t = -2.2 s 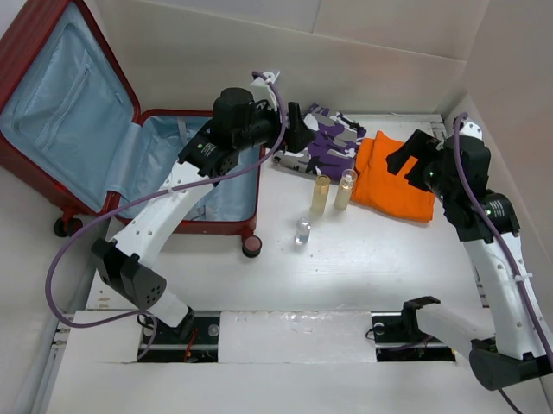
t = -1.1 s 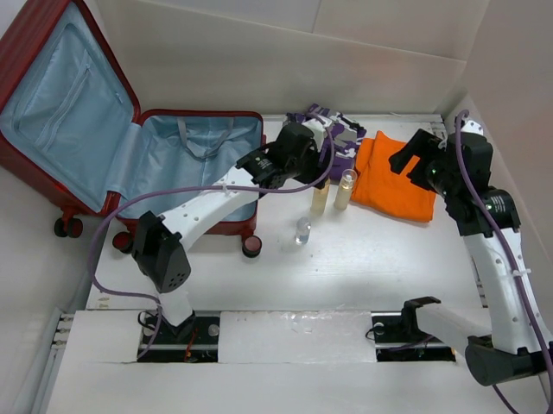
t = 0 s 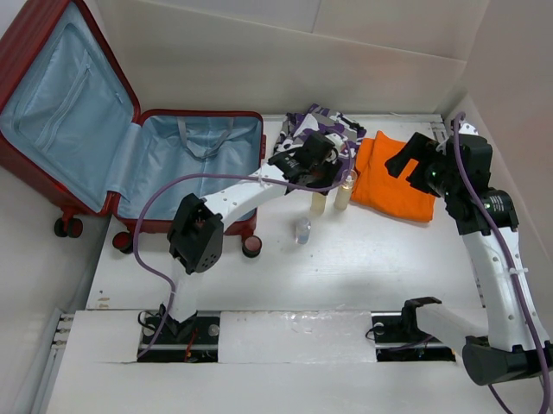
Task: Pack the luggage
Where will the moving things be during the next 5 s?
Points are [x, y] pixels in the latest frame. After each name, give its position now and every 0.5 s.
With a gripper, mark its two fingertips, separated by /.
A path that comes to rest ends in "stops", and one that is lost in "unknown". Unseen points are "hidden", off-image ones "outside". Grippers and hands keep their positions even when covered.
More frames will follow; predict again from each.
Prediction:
amber bottle with gold cap: [320, 195] [320, 181] [281, 144] [205, 133] [199, 160] [202, 163] stops
robot's left gripper: [317, 181]/[329, 188] [317, 176]/[329, 182] [283, 124]/[297, 126] [189, 119]/[202, 115] [192, 156]/[204, 154] [193, 153]/[210, 152] [201, 155]/[217, 153] [307, 152]/[333, 159] [336, 172]/[361, 181] [343, 170]/[365, 178] [344, 175]/[356, 179]
robot's right gripper: [388, 162]/[416, 175] [388, 162]/[416, 175] [386, 164]/[413, 175] [367, 181]/[393, 188] [361, 185]/[387, 191] [359, 184]/[384, 191] [365, 180]/[392, 187] [377, 167]/[405, 178] [390, 166]/[418, 179] stops

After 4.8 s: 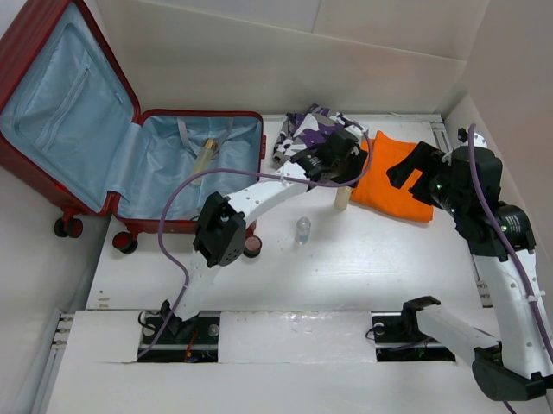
cream lotion bottle: [345, 190] [311, 163] [271, 132] [236, 147] [240, 166] [239, 167] [240, 170] [242, 174] hidden hidden [242, 174]
robot's left gripper: [343, 174]/[358, 180] [342, 174]/[354, 179] [289, 122]/[303, 122] [228, 133]/[242, 130] [234, 147]/[246, 146] [232, 144]/[244, 143] [232, 153]/[250, 152] [250, 145]/[274, 145] [294, 224]/[317, 233] [296, 223]/[317, 231] [301, 221]/[312, 226]
robot's right gripper: [391, 170]/[418, 183] [390, 170]/[418, 183] [386, 173]/[413, 183] [378, 181]/[405, 189] [378, 182]/[405, 190] [384, 180]/[413, 189] [393, 177]/[423, 187] [397, 183]/[415, 189] [381, 183]/[410, 192] stops

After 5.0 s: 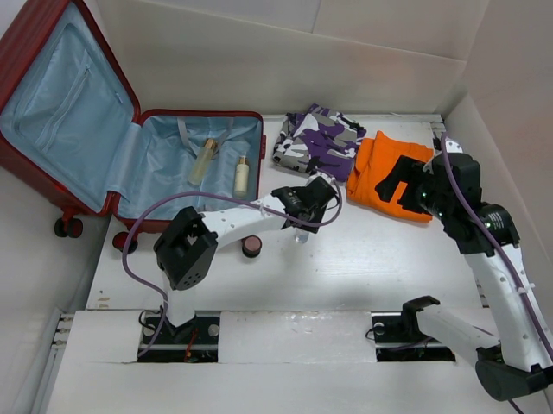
small clear bottle: [302, 231] [269, 191] [225, 165] [229, 172] [235, 187] [235, 187] hidden hidden hidden hidden hidden
robot's left gripper: [301, 221]/[312, 226] [260, 162]/[274, 161] [220, 169]/[232, 168] [217, 165]/[237, 163] [235, 147]/[254, 145] [311, 168]/[326, 163] [316, 177]/[328, 163] [315, 177]/[322, 160] [315, 184]/[322, 168] [313, 169]/[317, 159] [314, 160]/[316, 157]
robot's right gripper: [378, 186]/[406, 194] [377, 187]/[404, 194] [371, 191]/[398, 197] [369, 191]/[395, 198] [371, 187]/[398, 194] [384, 179]/[400, 185] [380, 183]/[405, 193] [382, 189]/[407, 197] [381, 199]/[406, 205] [380, 203]/[405, 208] [384, 204]/[410, 209]

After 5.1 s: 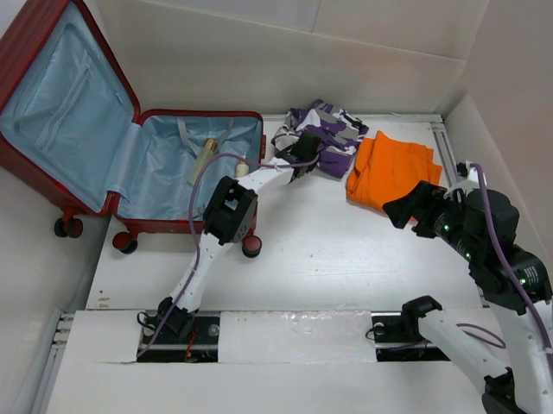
purple camouflage garment: [321, 139] [314, 120] [262, 110] [231, 137] [202, 163] [196, 172] stops
folded orange garment: [393, 177] [393, 177] [393, 177] [393, 177] [393, 177] [393, 177] [393, 177] [392, 176] [391, 175] [377, 174] [361, 173]
robot's left gripper: [314, 159]/[316, 157] [315, 110]/[318, 107] [239, 80]/[241, 78] [193, 147]/[195, 145] [176, 180]/[178, 177] [154, 151]/[176, 129] [334, 182]/[362, 181] [355, 197]/[376, 193] [354, 191]/[357, 190] [309, 174]/[311, 173] [295, 183]/[316, 175]
robot's right gripper: [385, 203]/[410, 209] [386, 202]/[411, 208] [385, 207]/[410, 210] [391, 210]/[417, 213] [389, 213]/[414, 217] [382, 214]/[409, 219] [395, 202]/[416, 209] [402, 193]/[429, 203] [394, 193]/[421, 202] [389, 191]/[415, 200] [382, 192]/[408, 201]

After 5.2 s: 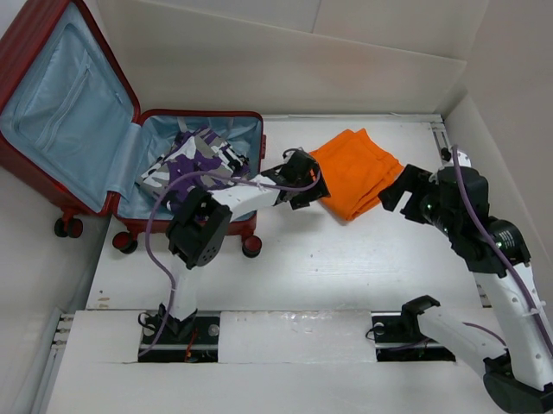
folded orange garment: [354, 173] [354, 173] [358, 167] [347, 154] [287, 135] [234, 135] [211, 151] [199, 161] stops
robot's left gripper: [310, 203]/[329, 195] [322, 201]/[333, 192] [328, 190]/[331, 188] [338, 161]/[340, 160] [252, 108]/[254, 106] [195, 144]/[197, 141] [165, 173]/[167, 170] [152, 181]/[157, 175] [148, 153]/[168, 131] [115, 116]/[133, 93] [38, 169]/[56, 135]
robot's right gripper: [381, 192]/[408, 201] [385, 193]/[411, 202] [385, 194]/[411, 202] [385, 194]/[411, 202] [387, 193]/[414, 201] [387, 191]/[413, 198] [388, 193]/[414, 200] [386, 194]/[412, 200] [377, 196]/[404, 201] [371, 214]/[374, 215] [354, 230]/[365, 228]

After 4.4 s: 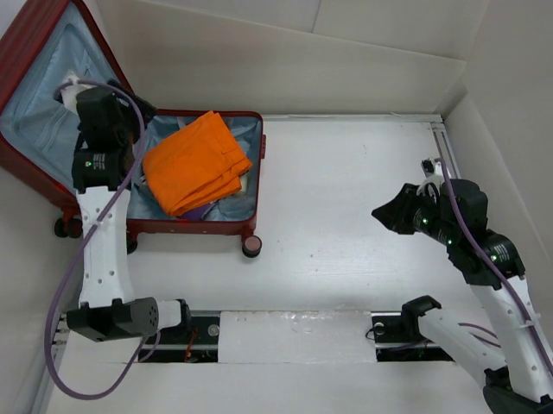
red hard-shell suitcase: [126, 132] [126, 132] [126, 132] [126, 131] [127, 131] [136, 134] [157, 140] [169, 146] [181, 156] [188, 162] [188, 162]
robot's left gripper: [129, 125]/[147, 103] [36, 159]/[53, 123] [14, 193]/[27, 162] [2, 172]/[16, 142] [4, 159]/[9, 150] [62, 161]/[65, 156] [162, 160]/[164, 158] [207, 172]/[229, 167] [221, 185]/[235, 189] [131, 166]/[152, 133] [85, 182]/[102, 145]
robot's right gripper: [373, 211]/[376, 211] [355, 229]/[366, 227] [349, 236]/[360, 232] [344, 236]/[355, 233] [345, 235]/[357, 231] [345, 234]/[357, 230] [339, 228]/[351, 226] [331, 213]/[348, 213] [318, 203]/[339, 202] [281, 212]/[303, 208] [266, 233]/[288, 227]

